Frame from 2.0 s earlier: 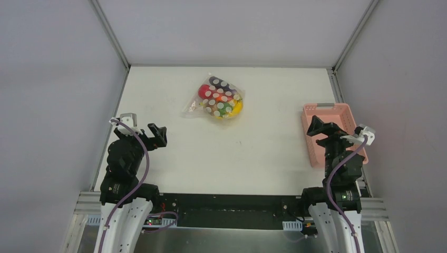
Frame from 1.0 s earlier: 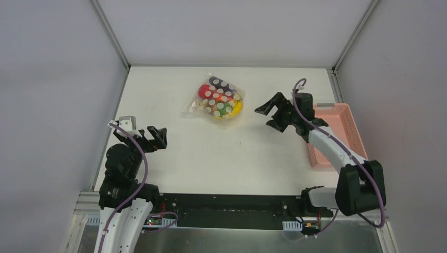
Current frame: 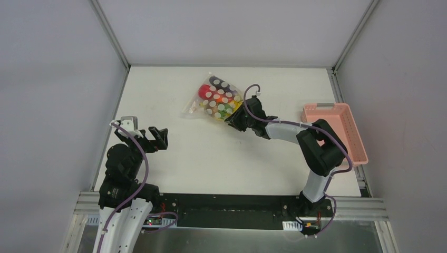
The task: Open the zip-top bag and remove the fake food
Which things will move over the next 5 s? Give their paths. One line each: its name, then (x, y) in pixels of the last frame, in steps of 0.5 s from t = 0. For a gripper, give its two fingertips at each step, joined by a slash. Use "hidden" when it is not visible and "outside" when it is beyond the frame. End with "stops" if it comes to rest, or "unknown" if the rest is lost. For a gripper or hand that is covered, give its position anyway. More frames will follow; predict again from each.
clear polka-dot zip-top bag: (214, 99) (215, 107) (225, 117) (235, 126) (235, 126) (234, 126) (225, 122) (221, 120) (220, 121) (221, 122) (224, 122)
red toy tomato: (205, 92) (205, 100) (214, 113) (223, 127) (223, 127) (224, 130) (226, 130) (224, 129) (224, 130) (227, 130) (234, 129)
orange toy carrot with green leaves: (219, 97) (221, 105) (230, 112) (239, 118) (239, 118) (237, 119) (222, 115) (218, 114) (217, 115) (219, 116) (222, 118)
purple toy eggplant: (223, 85) (221, 92) (223, 101) (225, 110) (225, 110) (224, 113) (210, 123) (206, 121) (206, 123) (209, 126) (215, 129)
yellow toy banana: (232, 110) (230, 118) (242, 117) (254, 115) (254, 115) (252, 115) (231, 123) (228, 122) (228, 123) (229, 122) (232, 121)
robot's left gripper: (144, 129)/(166, 128) (144, 129)/(167, 128) (153, 130)/(174, 130) (170, 121)/(188, 120) (208, 93)/(223, 92) (219, 111)/(231, 108) (207, 128)/(217, 124) (198, 140)/(208, 134) (190, 141)/(203, 136) (210, 143)/(212, 141) (221, 149)/(225, 147)
robot's right gripper: (226, 120)/(228, 122) (230, 128)/(230, 128) (268, 127)/(269, 127) (268, 122)/(283, 133) (259, 124)/(269, 137) (249, 125)/(259, 137) (233, 111)/(242, 117) (227, 110)/(240, 113) (240, 122)/(255, 126) (237, 145)/(249, 151) (234, 144)/(244, 152)

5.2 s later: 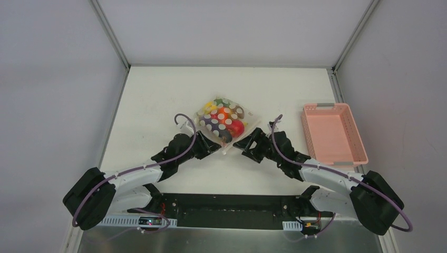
robot's left gripper: (217, 147)/(220, 145) (213, 147)/(215, 145) (213, 147)/(216, 145) (214, 148)/(217, 146) (220, 150)/(222, 147) (224, 148)/(224, 148) (225, 148)/(225, 147) (220, 150)/(221, 150) (219, 148)/(224, 145) (227, 148)/(232, 144) (231, 144)/(231, 144)
robot's right gripper: (234, 144)/(242, 152) (226, 150)/(231, 155) (221, 152)/(224, 155) (222, 152)/(223, 153) (222, 152)/(222, 152) (223, 152)/(223, 152) (227, 151)/(227, 151) (237, 143)/(237, 143) (239, 141)/(239, 141) (234, 144)/(234, 144) (234, 145)/(234, 145)

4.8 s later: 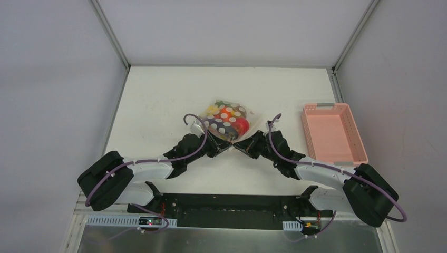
clear polka-dot zip-top bag: (228, 122) (228, 124) (225, 129) (218, 131) (213, 130) (220, 136) (218, 136) (217, 135) (215, 135) stops
red toy tomato: (241, 126) (241, 128) (235, 133) (224, 136) (221, 135) (229, 144) (229, 144) (228, 143) (228, 143) (228, 143) hidden
orange toy carrot with green leaves: (226, 117) (226, 119) (224, 124) (217, 126) (211, 126) (216, 133) stops
purple toy eggplant: (221, 129) (221, 130) (213, 131) (201, 133) (198, 136) (207, 146) (206, 145) stops
yellow toy banana: (235, 119) (235, 121) (233, 126) (225, 129) (221, 128) (224, 133) (224, 133) (224, 133) (224, 133) (224, 133) hidden
robot's left gripper: (231, 144)/(232, 143) (229, 145)/(229, 145) (213, 147)/(213, 147) (199, 152)/(199, 152) (196, 154)/(197, 154) (189, 136)/(210, 140) (214, 138)/(232, 152) (224, 145)/(232, 156) (226, 151)/(227, 152) (223, 148)/(224, 148) (223, 140)/(224, 140)
robot's right gripper: (234, 145)/(234, 145) (235, 144)/(235, 144) (243, 138)/(243, 138) (252, 131)/(252, 131) (249, 124)/(249, 125) (255, 119)/(267, 128) (268, 125)/(283, 134) (271, 130)/(285, 141) (267, 132)/(281, 143) (254, 137)/(266, 143) (236, 151)/(248, 145)

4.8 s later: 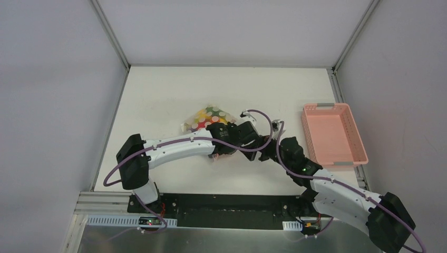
red toy tomato: hidden (230, 145) hidden hidden (225, 142) (227, 139) (268, 126) hidden (314, 118) stops
robot's left gripper: (223, 140)/(224, 140) (224, 141)/(224, 142) (219, 140)/(219, 140) (216, 143)/(217, 144) (217, 137)/(217, 137) (215, 131)/(215, 132) stops
robot's right gripper: (240, 148)/(252, 146) (229, 152)/(241, 144) (220, 145)/(232, 136) (217, 143)/(229, 135) (217, 147)/(228, 138) (221, 143)/(232, 135) (261, 121)/(277, 120) (319, 108)/(332, 118) (317, 109)/(327, 120) (312, 107)/(324, 121) (298, 100)/(312, 113)

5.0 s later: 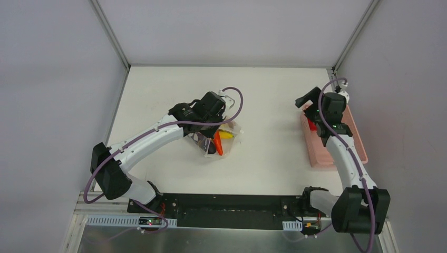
orange toy carrot with green leaves: (217, 137) (217, 137) (217, 137) (217, 137) (218, 137) (218, 138) (217, 140) (220, 146) (243, 155) (279, 147) (315, 135)
robot's right gripper: (297, 100)/(311, 113) (245, 126)/(258, 131) (219, 146)/(230, 146) (212, 144)/(221, 143) (213, 144)/(222, 144) (217, 144)/(223, 144) (216, 144)/(221, 144) (221, 152)/(225, 152) (246, 167)/(251, 167) (279, 160)/(285, 162) (314, 138)/(320, 142)

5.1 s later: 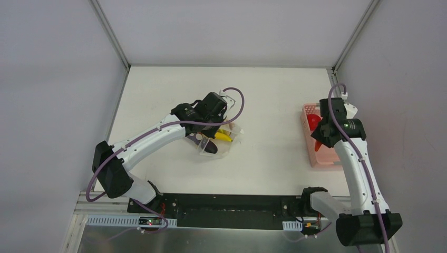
purple toy eggplant: (204, 143) (204, 143) (204, 143) (204, 143) (204, 143) (204, 143) (204, 143) (203, 143) (206, 143) (210, 144) (214, 146)
robot's right gripper: (319, 137)/(324, 141) (322, 140)/(327, 144) (322, 135)/(326, 138) (319, 126)/(330, 137) (289, 117)/(301, 126) (236, 142)/(247, 139) (216, 151)/(225, 143) (211, 148)/(221, 142) (208, 148)/(215, 143) (210, 150)/(215, 146) (218, 150)/(224, 147)

